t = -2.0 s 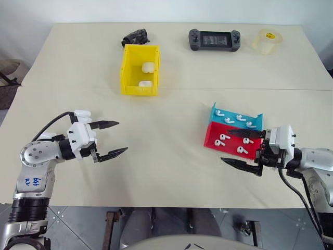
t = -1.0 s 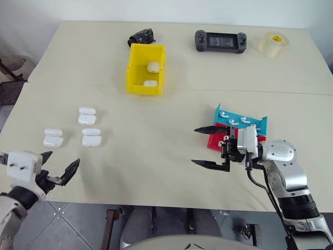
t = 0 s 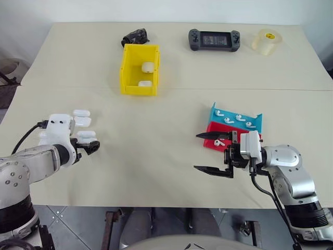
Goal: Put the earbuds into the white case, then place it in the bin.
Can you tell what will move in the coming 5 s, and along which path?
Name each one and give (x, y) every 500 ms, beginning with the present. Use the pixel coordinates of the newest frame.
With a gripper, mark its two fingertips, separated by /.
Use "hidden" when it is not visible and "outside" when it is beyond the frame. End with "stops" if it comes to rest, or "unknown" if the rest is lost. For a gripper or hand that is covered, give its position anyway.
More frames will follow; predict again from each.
white earbud charging case: (86, 140) (89, 135) (92, 129) (102, 115) (152, 141) (188, 153) (197, 154) (193, 155) stops
left gripper: (93, 142)/(99, 143) (92, 137)/(103, 138) (89, 132)/(105, 134) (94, 118)/(113, 126) (148, 132)/(158, 157) (184, 141)/(193, 171) (192, 141)/(202, 173) (189, 142)/(199, 175) stops
right gripper: (196, 136)/(194, 166) (196, 135)/(194, 165) (196, 134)/(194, 164) (204, 131)/(200, 160) (237, 137)/(227, 165) (274, 147)/(259, 170) (260, 143)/(248, 165) (248, 145)/(238, 159) (247, 146)/(239, 159) (245, 147)/(239, 158) (244, 148)/(240, 157)

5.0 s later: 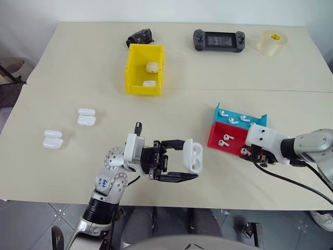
white earbud charging case: (193, 156) (191, 155) (189, 153) (189, 144) (191, 136) (191, 137) (191, 137) (190, 135) (184, 134) (181, 140) (184, 144)
white earbud: (246, 152) (238, 144) (228, 134) (212, 117) (202, 119) (200, 123) (199, 126) (196, 127) (189, 129) (185, 135) (188, 139)
left gripper: (188, 144)/(199, 176) (187, 143)/(197, 174) (186, 141)/(195, 173) (186, 134)/(193, 165) (188, 130)/(196, 155) (188, 130)/(195, 156) (188, 131)/(194, 156) (186, 129)/(194, 154) (180, 128)/(189, 154) (177, 132)/(186, 159) (180, 136)/(190, 163)
right gripper: (244, 148)/(240, 157) (236, 140)/(233, 148) (227, 129)/(223, 137) (212, 110)/(204, 119) (202, 111)/(195, 120) (201, 115)/(194, 124) (199, 119)/(192, 128) (201, 118)/(193, 130) (224, 120)/(212, 137) (258, 120)/(242, 140) (265, 100)/(251, 122)

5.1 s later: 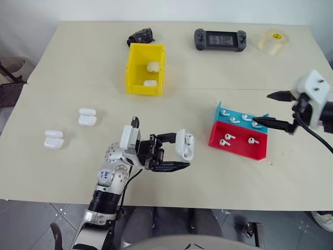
white earbud charging case: (185, 145) (189, 144) (191, 142) (191, 141) (191, 141) (191, 141) (190, 137) (191, 124) (192, 114) (194, 112) (194, 111)
white earbud: (189, 140) (193, 137) (195, 135) (195, 135) (195, 135) (195, 135) (194, 131) (195, 118) (196, 109) (198, 106) (197, 105)
white earbud: (252, 125) (255, 124) (259, 126) (261, 127) (260, 126) (259, 119) (247, 114) (230, 112) (221, 101) (202, 109) (200, 112)
red and blue tray: (235, 132) (238, 132) (241, 132) stops
left gripper: (181, 136)/(190, 164) (185, 135)/(196, 163) (186, 133)/(198, 161) (186, 133)/(198, 161) (186, 133)/(198, 160) (186, 133)/(197, 160) (185, 129)/(196, 156) (186, 118)/(197, 143) (187, 111)/(199, 133) (190, 109)/(201, 130) (189, 108)/(201, 130)
right gripper: (266, 96)/(252, 119) (262, 104)/(254, 123) (259, 116)/(255, 128) (258, 118)/(258, 129) (257, 121)/(257, 129) (256, 116)/(256, 122) (245, 110)/(243, 116) (230, 105)/(225, 111) (223, 95)/(216, 101) (205, 103)/(197, 113) (203, 108)/(193, 124)

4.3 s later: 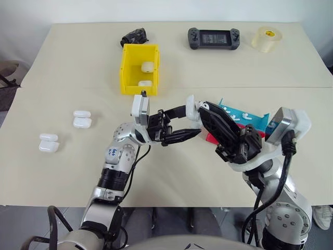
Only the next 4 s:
white earbud charging case: (194, 112) (194, 111) (194, 111) (188, 118) (185, 133) (174, 108) (154, 65) (142, 67) (137, 68)
white earbud: (203, 108) (201, 111) (199, 114) (193, 117) hidden hidden hidden hidden hidden
left gripper: (190, 109)/(201, 130) (189, 108)/(201, 130) (189, 108)/(201, 129) (183, 113)/(193, 135) (181, 124)/(186, 146) (168, 102)/(177, 120) (148, 62)/(165, 75) (142, 57)/(159, 72) (139, 71)/(155, 90)
right gripper: (206, 102)/(199, 108) (204, 106)/(195, 119) (202, 110)/(191, 130) (201, 118)/(190, 135) (186, 125)/(181, 131) (202, 131)/(198, 137) (223, 130)/(213, 146) (224, 124)/(210, 146) (226, 122)/(211, 147)

